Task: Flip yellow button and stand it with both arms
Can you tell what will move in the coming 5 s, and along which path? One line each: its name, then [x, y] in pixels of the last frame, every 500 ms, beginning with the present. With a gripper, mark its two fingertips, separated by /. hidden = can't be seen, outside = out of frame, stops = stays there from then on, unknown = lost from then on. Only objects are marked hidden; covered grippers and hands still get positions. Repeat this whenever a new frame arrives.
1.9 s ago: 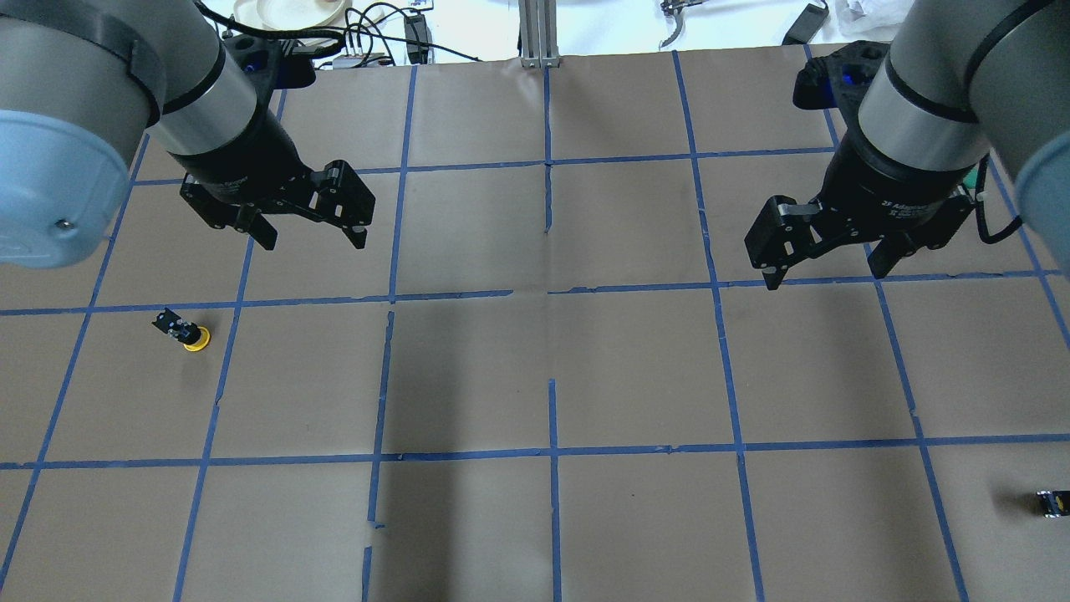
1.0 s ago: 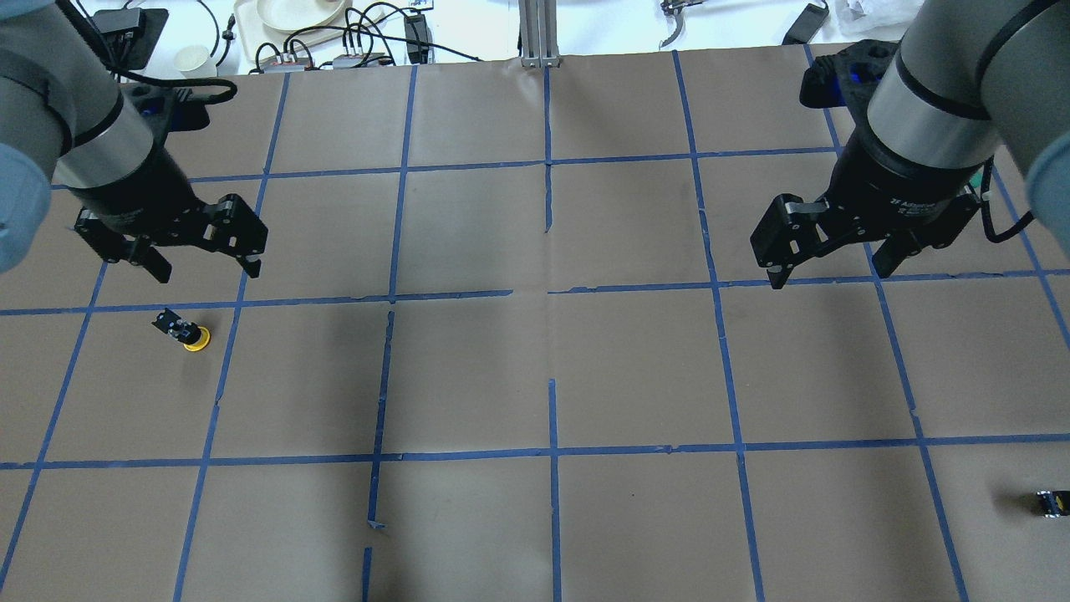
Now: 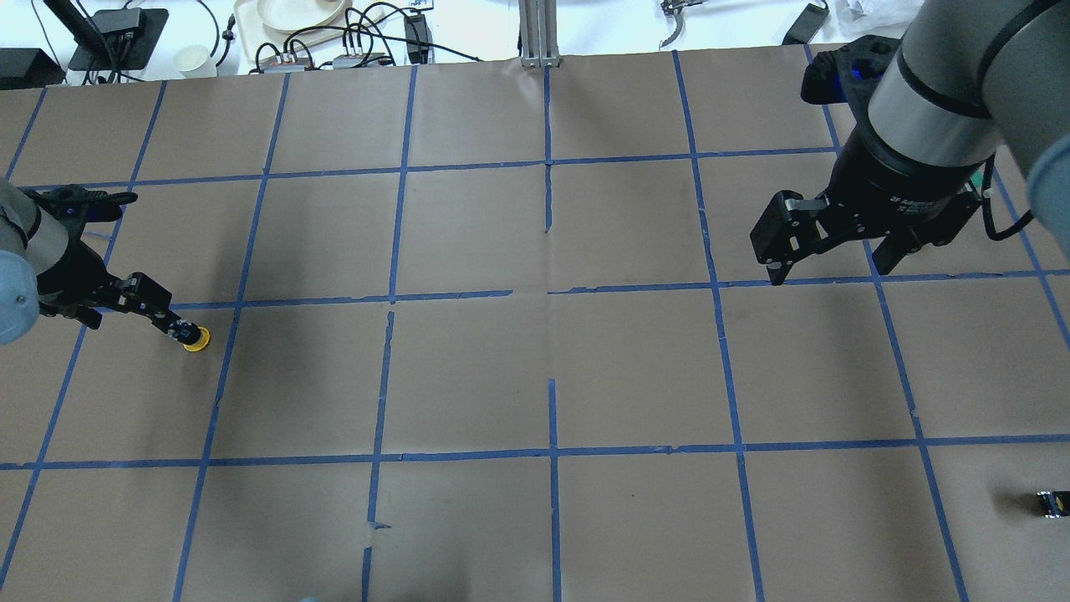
yellow push button: [182, 331] [182, 331] [182, 331] [182, 330] [195, 318] [293, 266] [447, 193] [566, 160] [635, 168] [638, 160] [641, 151]
robot's left gripper: [97, 323]/[163, 321] [130, 330]/[189, 328] [146, 326]/[202, 322] [152, 324]/[190, 322] [158, 316]/[188, 314] [273, 261]/[298, 251] [426, 194]/[438, 169] [536, 174]/[542, 141] [601, 183]/[610, 150] [605, 166]/[614, 133] [604, 162]/[614, 128]
robot's right gripper: [779, 276]/[878, 267] [779, 276]/[878, 267] [779, 276]/[878, 267] [778, 275]/[878, 267] [755, 259]/[855, 271] [683, 203]/[766, 254] [654, 128]/[710, 212] [662, 72]/[699, 169] [653, 67]/[685, 160] [658, 88]/[691, 179] [655, 100]/[689, 191]

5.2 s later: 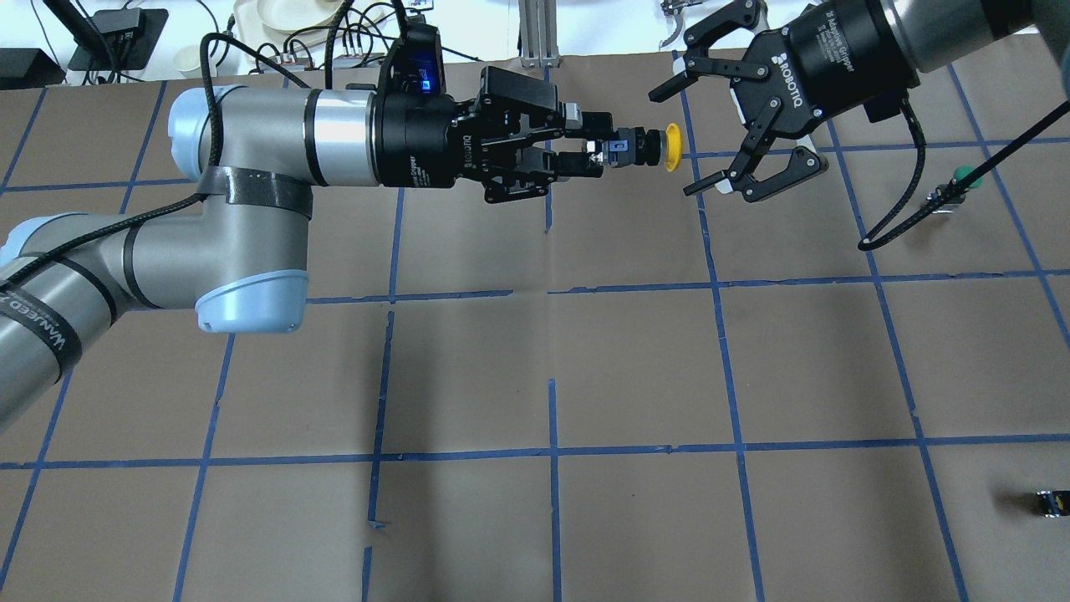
yellow push button: [642, 147] [639, 142] [637, 138] [643, 129] [680, 134] [742, 164] [825, 198] [883, 216] [933, 237] [988, 260] [1004, 279]
robot's left gripper: [605, 162]/[614, 127] [605, 158]/[614, 123] [603, 163]/[614, 121] [587, 163]/[604, 94] [557, 97]/[591, 18] [498, 84]/[551, 9] [338, 160]/[411, 128] [257, 176]/[334, 177] [252, 190]/[329, 194] [233, 212]/[312, 214] [227, 221]/[307, 222]
robot's right gripper: [654, 102]/[687, 192] [652, 130]/[666, 170] [653, 127]/[667, 167] [656, 124]/[670, 163] [702, 99]/[716, 139] [755, 136]/[779, 164] [831, 167]/[859, 174] [873, 181]/[900, 170] [925, 209]/[947, 191] [995, 243]/[1012, 220] [1012, 262]/[1024, 238]

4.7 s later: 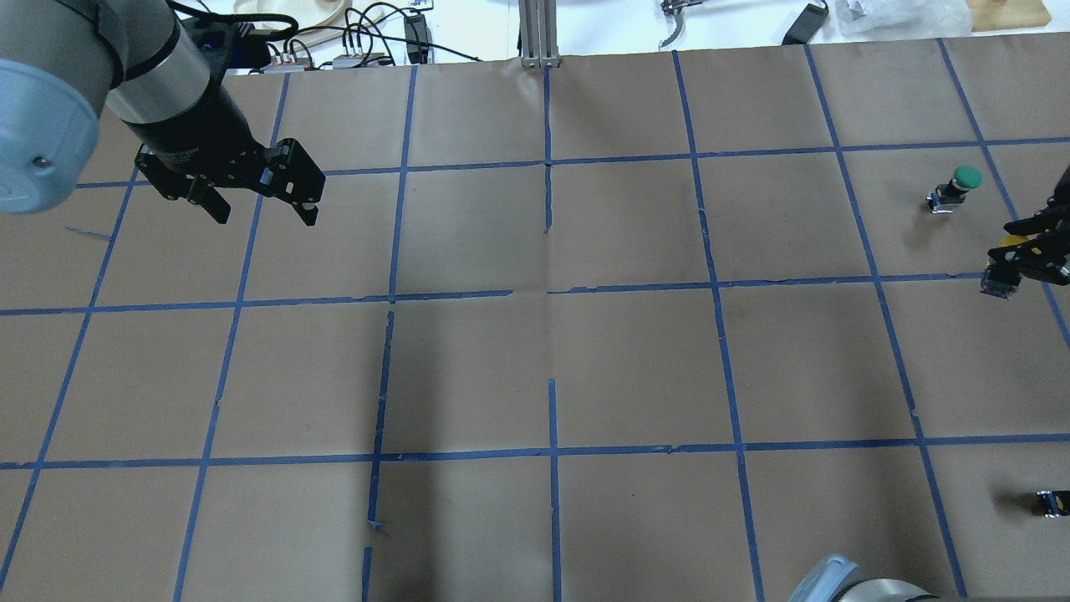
yellow push button: [1006, 268] [1003, 285] [992, 301] [996, 312] [994, 321] stops
robot's right gripper: [1008, 249]/[1023, 226] [1012, 270]/[1024, 247] [1000, 286]/[1011, 263] [1006, 297]/[1017, 275] [1009, 300]/[1020, 277] [1015, 307]/[1040, 263] [1035, 284]/outside [956, 238]/[1029, 224] [811, 220]/[906, 228] [738, 249]/[839, 260] [769, 245]/[871, 255]

